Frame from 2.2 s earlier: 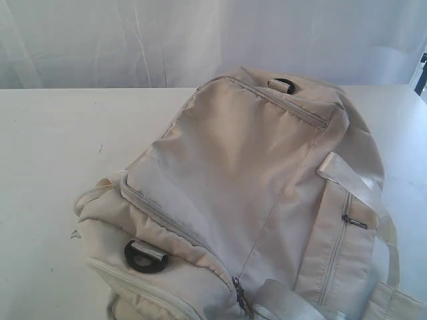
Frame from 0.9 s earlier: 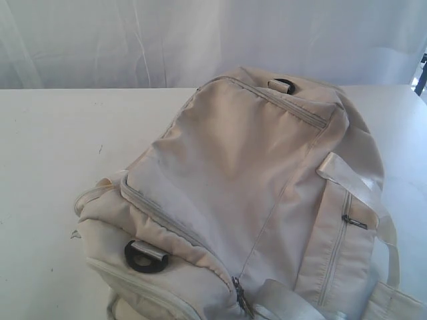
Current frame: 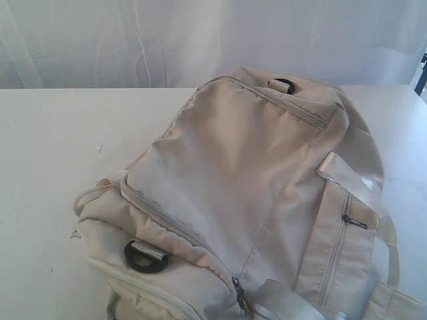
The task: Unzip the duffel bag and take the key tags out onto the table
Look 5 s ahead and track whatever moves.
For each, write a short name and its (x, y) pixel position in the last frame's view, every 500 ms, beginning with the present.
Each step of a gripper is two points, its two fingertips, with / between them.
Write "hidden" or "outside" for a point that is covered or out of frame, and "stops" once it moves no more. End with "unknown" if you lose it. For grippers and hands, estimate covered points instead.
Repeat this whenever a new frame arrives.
beige duffel bag: (240, 210) (240, 210) (240, 210) (240, 210) (233, 208) (220, 204) (194, 200) (183, 199) (181, 199) (179, 200) (181, 204)
robot's left gripper: outside (27, 206)/(29, 209) (105, 265)/(109, 288) (111, 235)/(125, 301) (111, 271)/(113, 286) (17, 240)/(20, 248) outside outside outside outside outside
robot's right gripper: outside outside outside outside outside (337, 108)/(359, 109) (287, 145)/(309, 146) (321, 122)/(321, 122) (288, 130)/(305, 126) (263, 139)/(286, 126) (284, 127)/(285, 126)

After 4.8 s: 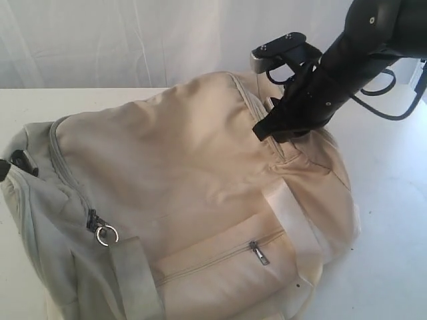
beige duffel bag: (179, 200) (184, 206) (183, 207) (176, 204) (169, 203) stops
robot's left gripper: outside outside outside/(24, 264) outside/(36, 275) outside outside outside stops
robot's right gripper: (275, 138)/(276, 137) (306, 116)/(306, 116) (306, 116)/(307, 116) (305, 114)/(306, 113) (311, 131)/(312, 131) (263, 78)/(292, 67) (131, 168)/(155, 153) (80, 201)/(109, 185) (77, 200)/(94, 190) (86, 203)/(87, 202) (93, 193)/(94, 192)

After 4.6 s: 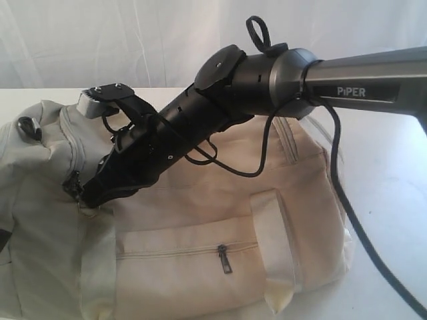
beige duffel bag: (167, 203) (167, 203) (167, 203) (167, 203) (167, 203) (166, 204) (166, 206) (164, 207) (163, 209) stops
robot's right gripper: (91, 201)/(92, 201) (93, 194)/(94, 193) (77, 214)/(84, 209) (75, 216)/(85, 209) (90, 207)/(90, 206) (95, 155)/(96, 155) (76, 127)/(77, 127) (59, 110)/(60, 110) (73, 108)/(73, 108) (59, 111)/(60, 110) (57, 105)/(58, 105)

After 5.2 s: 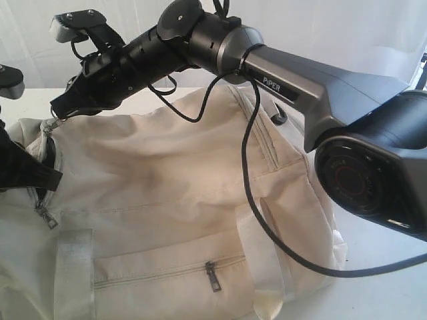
robot's left gripper: outside outside outside outside outside outside outside (8, 101)/(22, 105) outside outside outside
robot's right gripper: (61, 112)/(62, 111) (58, 101)/(59, 101) (62, 98)/(63, 97) (99, 94)/(100, 94) (142, 97)/(143, 97) (147, 98)/(148, 98) (140, 105)/(140, 104) (141, 105)/(141, 105) (150, 92)/(151, 91) (175, 85)/(176, 85) (211, 66)/(211, 66)

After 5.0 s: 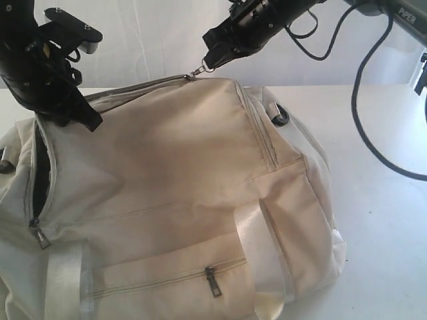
robot's left gripper: outside outside outside (2, 92)/(48, 108) (117, 34)/(153, 54) (146, 38)/(158, 45) (140, 37)/(144, 39) (105, 43)/(109, 45) (103, 47)/(107, 49) (123, 53)/(126, 54) (129, 52)/(133, 53)
robot's right gripper: (211, 66)/(211, 66) (240, 62)/(241, 62) (267, 78)/(267, 77) (253, 63)/(254, 63) (252, 60)/(252, 60) (251, 62)/(252, 62) (250, 62)/(251, 62) (246, 65)/(247, 65) (246, 78)/(247, 78) (258, 83)/(258, 83) (269, 91)/(269, 91)

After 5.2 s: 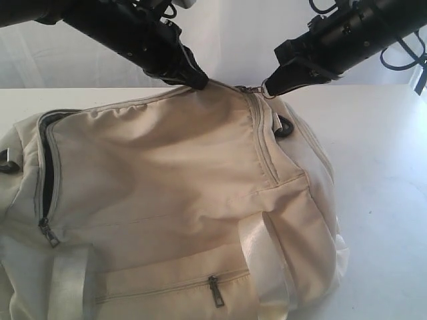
robot's left gripper: (126, 49)/(130, 50) (111, 44)/(115, 46) (115, 78)/(119, 79) (83, 86)/(87, 87) (83, 82)/(87, 84) (82, 83)/(85, 84) (80, 81)/(84, 82) (77, 85)/(80, 86) (77, 90)/(80, 91) (77, 91)/(80, 93) (76, 103)/(80, 104)
robot's right gripper: (270, 91)/(270, 91) (270, 86)/(271, 86) (269, 94)/(269, 94) (270, 96)/(271, 96) (284, 118)/(284, 118) (298, 146)/(298, 145) (314, 167)/(315, 167) (334, 213)/(335, 213) (334, 207)/(335, 207) (315, 213)/(352, 199) (315, 218)/(351, 205)

